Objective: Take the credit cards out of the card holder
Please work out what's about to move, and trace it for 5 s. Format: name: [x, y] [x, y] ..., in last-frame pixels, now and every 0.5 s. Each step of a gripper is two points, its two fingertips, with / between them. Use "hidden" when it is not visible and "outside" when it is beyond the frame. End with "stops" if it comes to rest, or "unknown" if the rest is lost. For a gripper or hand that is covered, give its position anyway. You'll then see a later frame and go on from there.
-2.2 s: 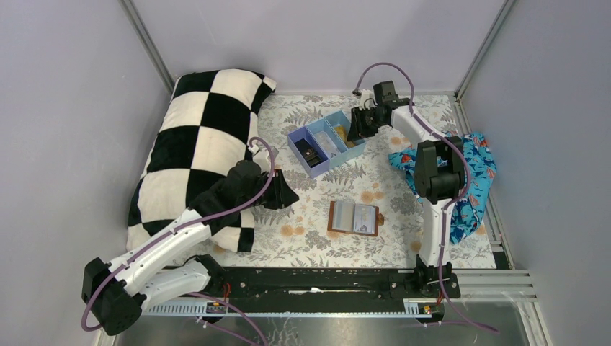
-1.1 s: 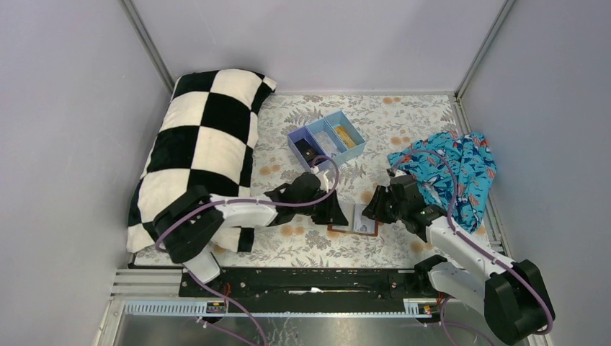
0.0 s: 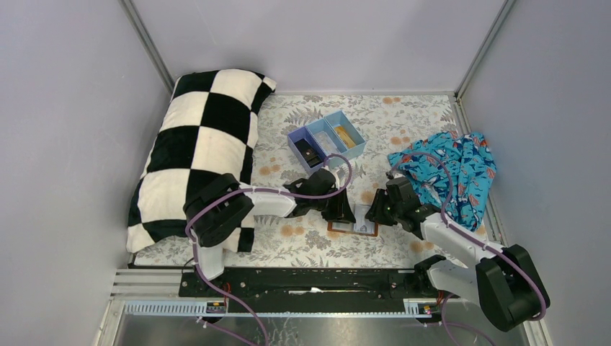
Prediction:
silver credit card: [364, 220] [363, 220] [362, 220] [359, 220] [353, 218] [346, 216] [340, 214] [334, 212] [331, 212] [331, 212] [329, 195]
robot's left gripper: [350, 222]/[355, 221] [351, 222]/[356, 222] [352, 222]/[355, 222] [351, 222]/[352, 222] [349, 221]/[349, 221] [341, 221]/[341, 221] [333, 220]/[333, 220] [328, 215]/[328, 215] [327, 212]/[327, 212] [324, 215]/[324, 215] [308, 192]/[319, 193]
robot's right gripper: [366, 215]/[373, 217] [365, 215]/[371, 216] [361, 214]/[367, 215] [360, 213]/[366, 215] [359, 213]/[364, 214] [359, 213]/[364, 214] [355, 209]/[364, 211] [340, 210]/[352, 212] [335, 210]/[342, 214] [334, 205]/[334, 206] [331, 190]/[331, 190]

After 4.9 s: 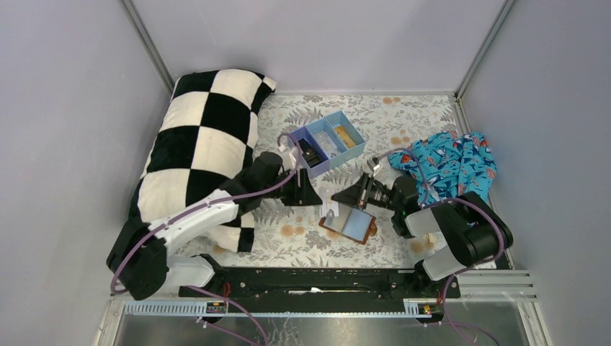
silver credit card: [329, 206] [328, 142] stops
robot's left gripper: [313, 201]/[322, 201] [269, 166]/[286, 163] [266, 173]/[283, 168] [271, 181]/[287, 177] [303, 206]/[321, 204] [317, 218]/[334, 217] [323, 216]/[339, 215] [331, 216]/[345, 216] [345, 216]/[356, 215] [353, 219]/[362, 217] [351, 222]/[361, 221]
robot's right gripper: [332, 197]/[332, 197] [332, 128]/[332, 128] [329, 137]/[329, 137] [329, 139]/[336, 138] [352, 145]/[364, 144] [359, 215]/[369, 216] [356, 219]/[366, 221] [353, 217]/[362, 219] [353, 216]/[362, 218] [367, 213]/[376, 216] [372, 215]/[382, 218]

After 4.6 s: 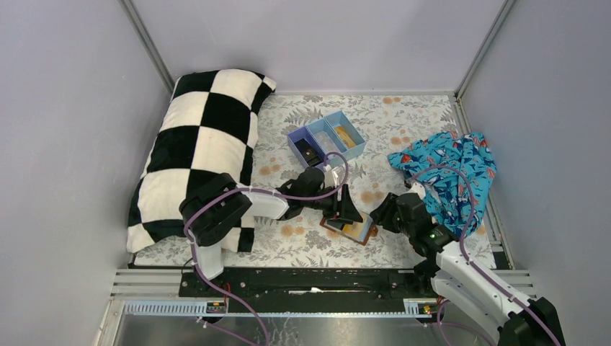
gold credit card: [355, 226] [355, 225] [354, 225] [353, 224] [347, 220] [342, 216] [331, 202] [332, 195] [334, 183] [336, 156] [345, 135]
robot's left gripper: [354, 222]/[363, 220] [348, 223]/[358, 221] [345, 220]/[357, 220] [346, 221]/[357, 220] [349, 220]/[350, 220] [338, 215]/[338, 215] [327, 199]/[327, 199] [327, 196]/[327, 196] [325, 196]/[328, 195] [303, 183]/[312, 181] [286, 184]/[297, 182]
robot's right gripper: [371, 213]/[381, 217] [367, 217]/[374, 218] [361, 220]/[365, 221] [361, 220]/[365, 221] [360, 219]/[364, 220] [360, 219]/[364, 220] [349, 205]/[362, 207] [335, 195]/[340, 197] [333, 191]/[333, 191] [338, 134]/[338, 134] [346, 130]/[346, 130]

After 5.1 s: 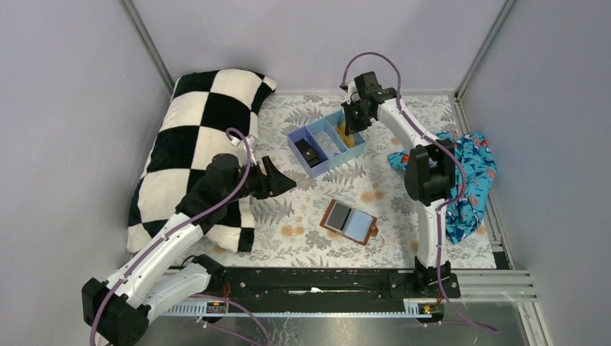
robot's left gripper: [284, 185]/[296, 183] [284, 188]/[295, 186] [293, 193]/[304, 190] [314, 212]/[324, 210] [325, 212]/[332, 212] [330, 213]/[335, 213] [334, 215]/[339, 214] stops
robot's right gripper: [347, 133]/[347, 133] [344, 138]/[349, 136] [357, 132]/[365, 130] [353, 206]/[359, 206] [358, 209]/[361, 210] [359, 212]/[363, 213] [354, 214]/[357, 215] stops

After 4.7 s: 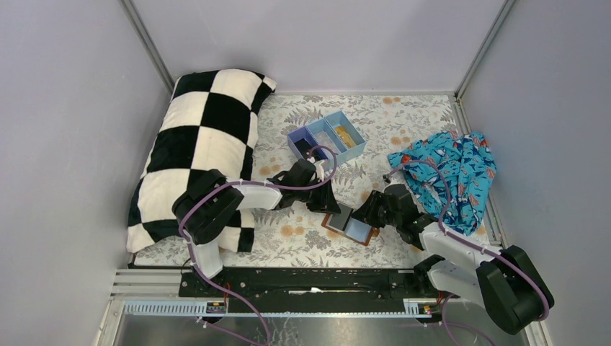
robot's left gripper: [336, 212]/[341, 212] [336, 212]/[341, 212] [334, 213]/[340, 213] [334, 215]/[339, 216] [332, 219]/[337, 219] [335, 223]/[340, 224] [339, 223]/[344, 224] [343, 222]/[347, 223] stops
robot's right gripper: [352, 214]/[356, 216] [352, 214]/[356, 215] [352, 214]/[356, 216] [352, 214]/[356, 215] [352, 214]/[356, 215] [351, 216]/[355, 217] [351, 217]/[355, 218] [358, 214]/[364, 216] [366, 216]/[373, 218] stops

